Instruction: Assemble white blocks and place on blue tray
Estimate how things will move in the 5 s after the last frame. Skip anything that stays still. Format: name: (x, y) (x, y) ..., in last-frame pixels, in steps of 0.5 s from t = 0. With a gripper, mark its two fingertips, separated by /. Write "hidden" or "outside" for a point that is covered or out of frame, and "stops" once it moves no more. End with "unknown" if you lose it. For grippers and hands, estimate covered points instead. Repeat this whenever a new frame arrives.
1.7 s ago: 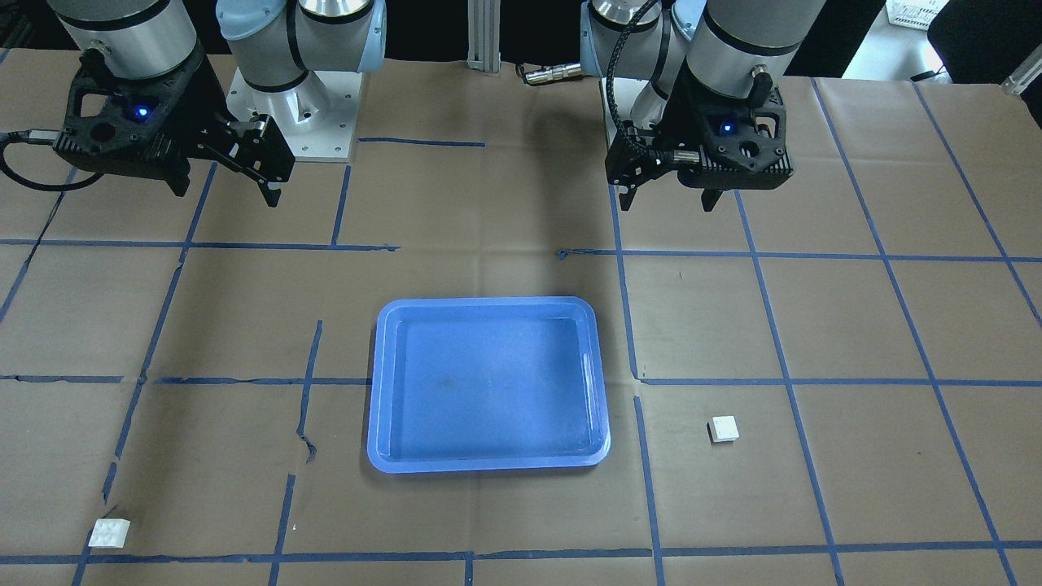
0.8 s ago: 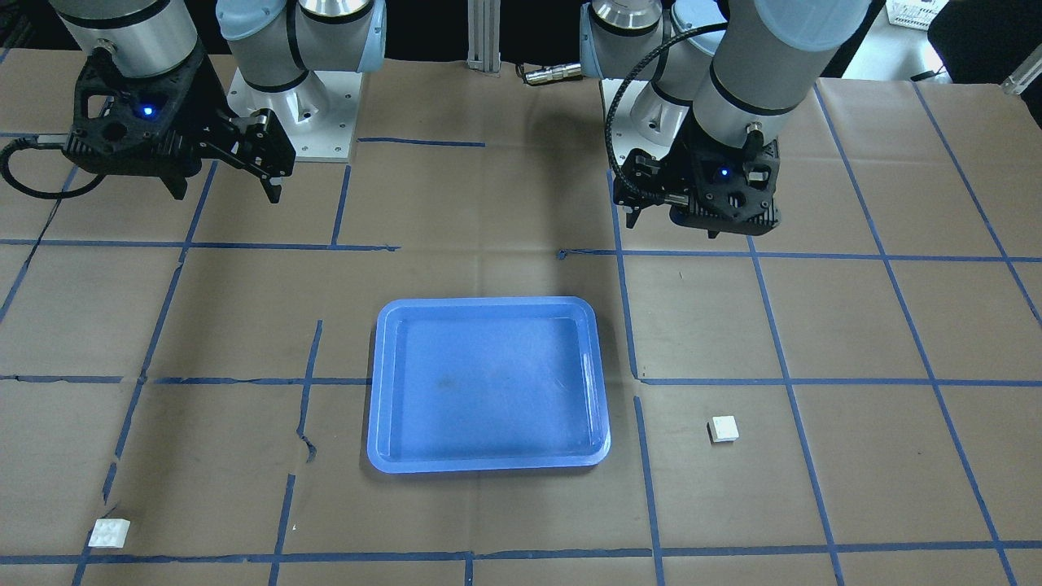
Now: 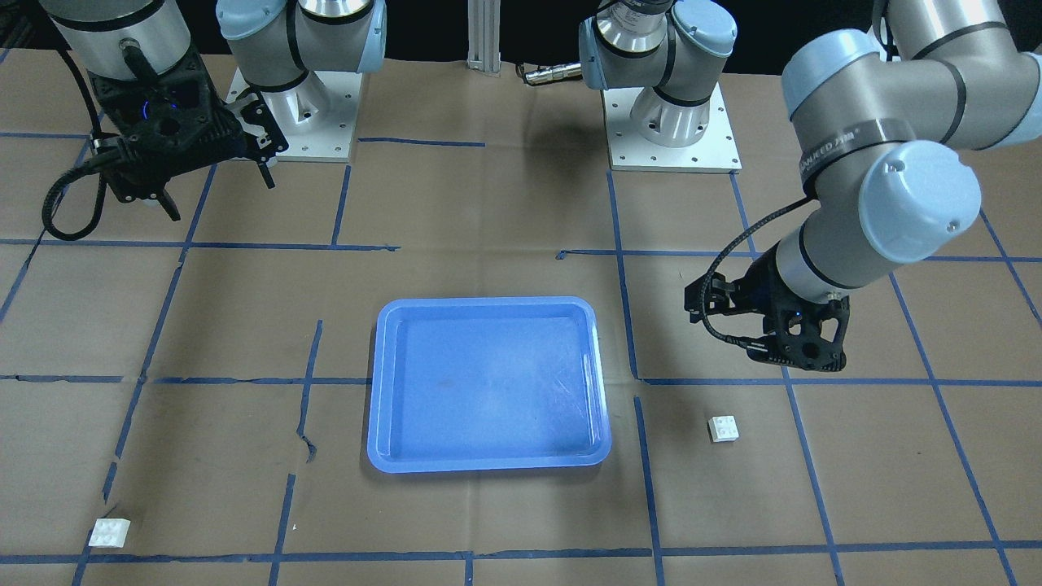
white block: (723, 430) (723, 430) (723, 430) (723, 430) (724, 429) (724, 428) (673, 414) (584, 389) (543, 380) (508, 374) (499, 369)
robot's left gripper: (762, 350)/(697, 341) (752, 409)/(690, 402) (749, 428)/(690, 422) (757, 427)/(699, 422) (745, 429)/(697, 425) (734, 430)/(711, 425) (697, 427)/(677, 411) (579, 398)/(569, 376) (521, 388)/(521, 366) (507, 384)/(506, 363) (501, 379)/(498, 358)
robot's right gripper: (258, 185)/(180, 227) (217, 199)/(166, 262) (108, 266)/(61, 340) outside outside (47, 474)/(18, 555) (96, 478)/(70, 553) (109, 484)/(83, 555) (118, 478)/(95, 548) (119, 481)/(96, 546) (115, 496)/(97, 546)

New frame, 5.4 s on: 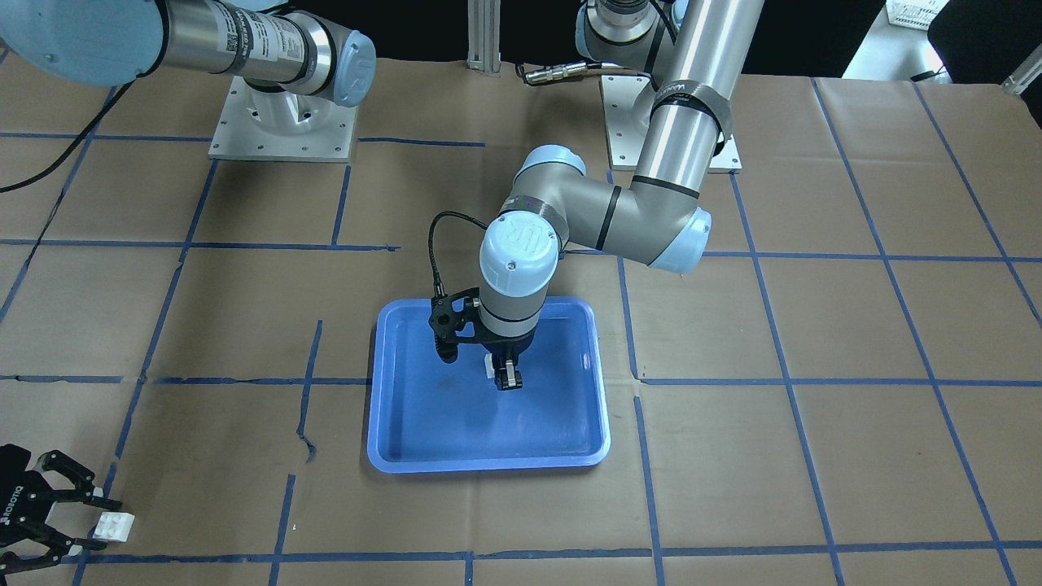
white block: (112, 526) (114, 526) (105, 522) (97, 518) (117, 475) (155, 432) (238, 396) (322, 361) (404, 354) (428, 353) (464, 359)
robot's left gripper: (501, 380)/(497, 355) (503, 391)/(494, 341) (504, 387)/(495, 336) (543, 359)/(522, 307) (605, 292)/(553, 249) (628, 226)/(558, 198) (643, 190)/(568, 175) (701, 196)/(624, 190) (720, 196)/(643, 193) stops
robot's right gripper: (117, 508)/(102, 546) (116, 514)/(106, 542) (103, 517)/(91, 545) (106, 490)/(92, 520) (131, 435)/(119, 465) (142, 424)/(131, 453) (199, 393)/(191, 421) (314, 347)/(312, 372) (408, 342)/(406, 364) (447, 342)/(444, 362) (470, 347)/(469, 366)

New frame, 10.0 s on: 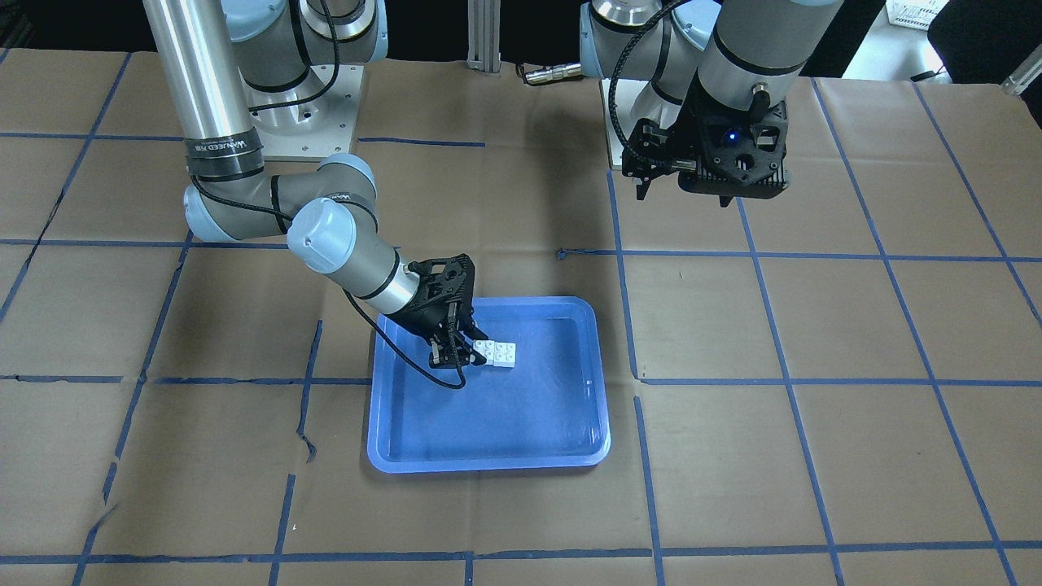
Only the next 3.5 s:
robot's right gripper: (484, 342)/(482, 361) (484, 341)/(482, 362) (484, 337)/(481, 364) (483, 333)/(479, 369) (481, 329)/(472, 379) (461, 325)/(446, 379) (404, 299)/(369, 356) (341, 274)/(270, 310)

